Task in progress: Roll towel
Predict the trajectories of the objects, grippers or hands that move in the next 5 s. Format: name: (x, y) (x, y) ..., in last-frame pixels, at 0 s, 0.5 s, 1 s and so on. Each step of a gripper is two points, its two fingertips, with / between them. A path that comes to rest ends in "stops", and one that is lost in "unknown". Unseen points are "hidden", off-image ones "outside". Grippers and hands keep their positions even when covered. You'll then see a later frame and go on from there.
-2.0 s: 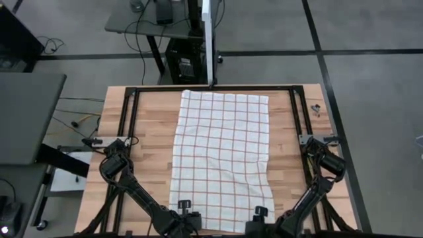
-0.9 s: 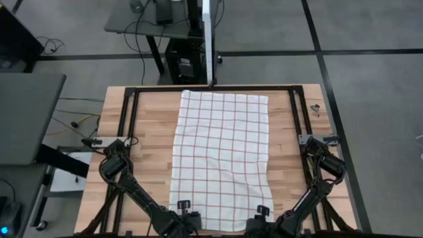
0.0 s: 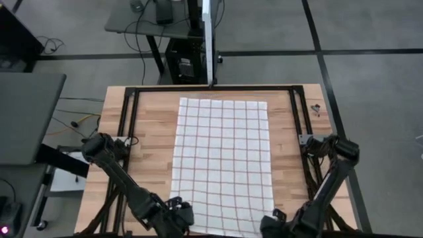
robot's left gripper: (186, 231)/(186, 231) outside (178, 199)/(178, 199) (183, 150)/(183, 150) (189, 132)/(189, 132) (188, 134)/(188, 134) (189, 127)/(189, 127) (188, 127)/(188, 127) (184, 113)/(186, 117) (178, 130)/(181, 134) (180, 146)/(182, 149)
robot's right gripper: outside outside (269, 216)/(269, 216) (264, 163)/(264, 163) (260, 147)/(260, 147) (258, 140)/(258, 140) (258, 136)/(258, 136) (256, 136)/(256, 135) (258, 127)/(261, 122) (255, 146)/(259, 143) (248, 163)/(252, 162)

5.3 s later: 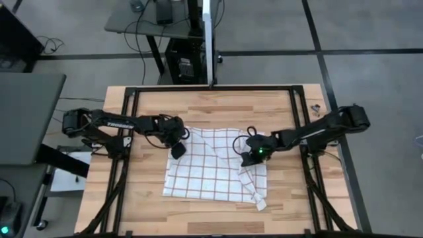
white checkered towel: (216, 166) (213, 165) (213, 165) (213, 165) (212, 165) (205, 163) (202, 162) (206, 162) (210, 163) stops
robot's left gripper: (181, 147)/(184, 151) (184, 145)/(186, 149) (178, 145)/(182, 148) (180, 145)/(183, 150) (175, 145)/(178, 149) (166, 145)/(167, 146) stops
robot's right gripper: (241, 166)/(246, 165) (237, 163)/(240, 163) (236, 163)/(240, 163) (236, 163)/(240, 163) (236, 163)/(240, 163) (235, 163)/(239, 162) (224, 158)/(225, 153) (235, 159)/(235, 154) (243, 144)/(243, 139) (237, 160)/(237, 155) (250, 137)/(251, 132)

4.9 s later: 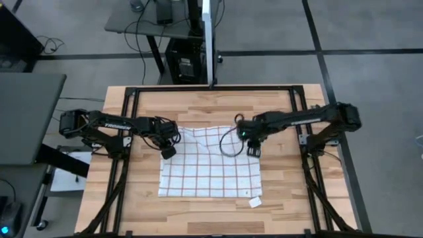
robot's left gripper: (168, 144)/(168, 145) (168, 144)/(169, 145) (168, 144)/(169, 145) (167, 145)/(167, 146) (167, 145)/(167, 146) (168, 143)/(168, 144) (159, 128)/(162, 132) (167, 129)/(170, 134) (163, 131)/(167, 135) (164, 125)/(168, 130) (171, 141)/(173, 146)
robot's right gripper: (249, 144)/(251, 138) (245, 133)/(248, 128) (246, 135)/(247, 131) (255, 129)/(255, 128) (254, 123)/(255, 123) (256, 121)/(259, 115) (234, 148)/(236, 141) (236, 170)/(238, 163) (245, 186)/(246, 178) (247, 185)/(248, 177) (241, 164)/(243, 157)

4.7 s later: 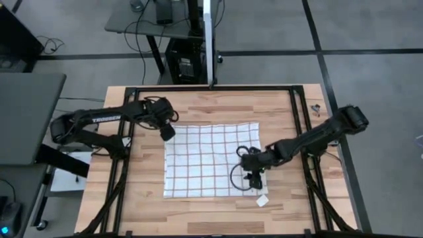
white checkered towel: (214, 161) (214, 161) (214, 161) (211, 162) (209, 162) (209, 162) (209, 162) (209, 161) (209, 157) (208, 154) (208, 153)
robot's left gripper: (167, 123)/(170, 128) (169, 158)/(171, 164) (170, 179)/(173, 185) (163, 186)/(167, 192) (164, 181)/(166, 187) (168, 173)/(172, 178) (170, 165)/(175, 169) (167, 153)/(170, 159) (175, 128)/(178, 133) (174, 131)/(178, 136) (169, 158)/(174, 160)
robot's right gripper: (243, 178)/(244, 170) (243, 156)/(245, 149) (242, 154)/(243, 146) (245, 154)/(246, 147) (242, 149)/(243, 142) (247, 157)/(248, 150) (252, 181)/(252, 173) (250, 193)/(252, 186) (239, 206)/(242, 201) (241, 167)/(244, 161) (250, 145)/(253, 139)

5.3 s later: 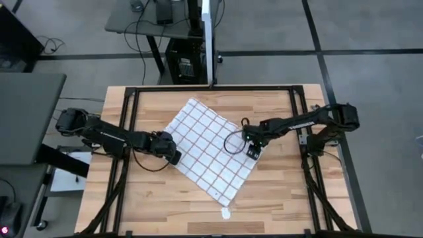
white checkered towel: (210, 152) (211, 159) (211, 161) stops
robot's left gripper: (168, 151)/(173, 154) (169, 141)/(173, 145) (181, 143)/(184, 149) (172, 154)/(176, 158) (173, 140)/(177, 144) (185, 136)/(188, 142) (188, 153)/(188, 162) (177, 187)/(177, 197) (179, 206)/(178, 214) (180, 202)/(181, 210) (182, 196)/(183, 204)
robot's right gripper: (253, 151)/(256, 144) (252, 181)/(254, 174) (243, 175)/(246, 169) (240, 165)/(244, 159) (237, 180)/(240, 174) (237, 181)/(238, 174) (239, 184)/(238, 174) (236, 207)/(237, 195) (237, 220)/(237, 209) (237, 215)/(237, 205) (236, 214)/(236, 204)

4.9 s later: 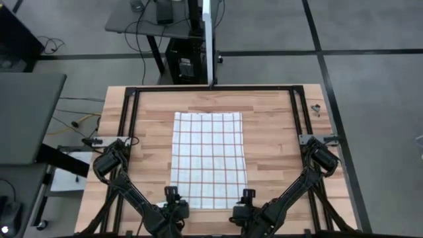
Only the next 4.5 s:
white checkered towel: (208, 161) (208, 161) (208, 161) (209, 163) (211, 175) stops
robot's left gripper: (182, 196)/(183, 204) (183, 199)/(183, 205) (183, 199)/(184, 205) (182, 204)/(182, 204) (180, 219)/(180, 219) (178, 227)/(178, 227) (175, 208)/(175, 208) (177, 202)/(177, 202) (179, 198)/(179, 198) (179, 197)/(179, 197)
robot's right gripper: (236, 214)/(236, 204) (237, 210)/(238, 201) (235, 205)/(235, 196) (238, 206)/(238, 205) (241, 223)/(241, 222) (241, 235)/(241, 235) (236, 226)/(236, 226) (238, 215)/(238, 215) (236, 209)/(236, 208) (237, 202)/(238, 198)

